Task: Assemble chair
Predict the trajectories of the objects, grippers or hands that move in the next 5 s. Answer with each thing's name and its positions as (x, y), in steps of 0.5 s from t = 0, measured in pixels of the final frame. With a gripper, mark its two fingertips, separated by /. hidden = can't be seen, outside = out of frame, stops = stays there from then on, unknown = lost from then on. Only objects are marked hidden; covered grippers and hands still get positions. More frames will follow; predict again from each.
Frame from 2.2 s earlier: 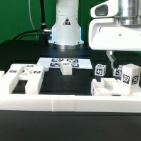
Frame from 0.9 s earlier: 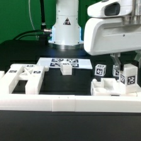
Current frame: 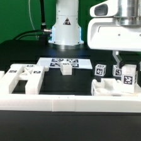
gripper: (125, 68)/(137, 69) (127, 67)/(140, 69) (117, 67)/outside (117, 69)/outside (122, 71)/outside (128, 70)/(137, 68) (127, 69)/(138, 69) (125, 69)/(138, 70) (126, 68)/(137, 70) (126, 66)/(140, 71) (124, 65)/outside

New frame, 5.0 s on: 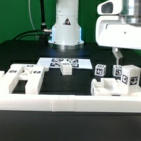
white chair leg: (130, 80) (130, 80) (130, 80) (127, 80) (122, 79) (117, 79) stops
white chair seat: (114, 89) (114, 89) (114, 89) (111, 89) (107, 88) (103, 88) (103, 89) stops
gripper: (124, 65)/outside (121, 68)/outside (117, 70)/outside (124, 70)/(135, 68) (123, 69)/(136, 69) (114, 68)/(126, 70) (109, 63)/(131, 66) (97, 48)/(123, 50) (85, 49)/(111, 49) (79, 51)/(103, 52) (63, 55)/(85, 55)

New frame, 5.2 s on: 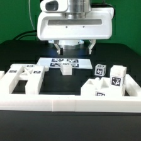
white chair leg: (66, 68) (66, 68) (66, 68) (66, 68) (66, 68) (66, 68) (66, 68) (66, 63) (67, 55) (67, 51) (69, 51)
gripper: (63, 55)/(86, 54) (61, 58)/(83, 58) (60, 60)/(81, 59) (60, 64)/(80, 63) (57, 64)/(76, 63) (57, 67)/(76, 66) (56, 68)/(76, 67) (62, 68)/(71, 68) (62, 57)/(72, 57) (63, 49)/(73, 49) (67, 44)/(77, 44)

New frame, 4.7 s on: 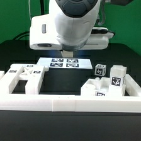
white chair leg: (67, 51) (71, 50) (75, 52) (79, 55) (85, 60) (89, 63) (90, 67) (91, 70) (92, 72) (91, 73) (90, 74)
gripper: (63, 49)/(73, 49) (67, 44)/(78, 44) (69, 48)/(81, 47) (72, 46)/(84, 46) (78, 47)/(91, 48) (81, 50)/(93, 50) (84, 57)/(96, 57) (85, 59)/(97, 59) (86, 62)/(97, 62) (81, 63)/(102, 63) (72, 52)/(100, 52)

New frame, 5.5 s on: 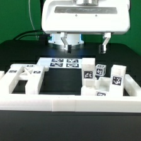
white chair leg: (118, 80) (118, 80) (118, 80) (118, 80) (118, 80) (118, 80) (119, 79) (123, 79) (124, 78) stops
white chair seat: (103, 89) (103, 89) (103, 89) (103, 89) (103, 89) (103, 89) (105, 88) (108, 88) stops
white chair leg: (89, 74) (89, 74) (89, 74) (89, 74) (89, 74) (89, 74) (90, 74) (95, 74) stops
gripper: (71, 53)/(99, 53) (76, 54)/(103, 52) (73, 59)/(101, 57) (74, 58)/(100, 57) (74, 64)/(102, 63) (82, 65)/(94, 64) (85, 64)/(97, 65) (92, 62)/(102, 66) (94, 62)/(101, 67) (86, 64)/(110, 70) (82, 66)/(110, 67)

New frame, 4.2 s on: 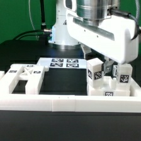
white chair leg: (124, 78) (124, 78) (124, 78) (124, 77) (124, 77) (128, 77) (129, 77) stops
white chair seat: (108, 87) (108, 87) (108, 87) (108, 87) (108, 87) (112, 87) stops
white chair leg: (95, 75) (95, 75) (95, 75) (95, 75) (96, 74) (99, 74) (100, 74) stops
gripper: (93, 62)/(102, 68) (84, 65)/(111, 69) (81, 66)/(109, 66) (83, 68)/(108, 64) (90, 68)/(101, 66) (94, 66)/(107, 67) (94, 65)/(106, 67) (100, 64)/(107, 67) (96, 61)/(110, 67) (93, 62)/(117, 67) (89, 65)/(117, 66)

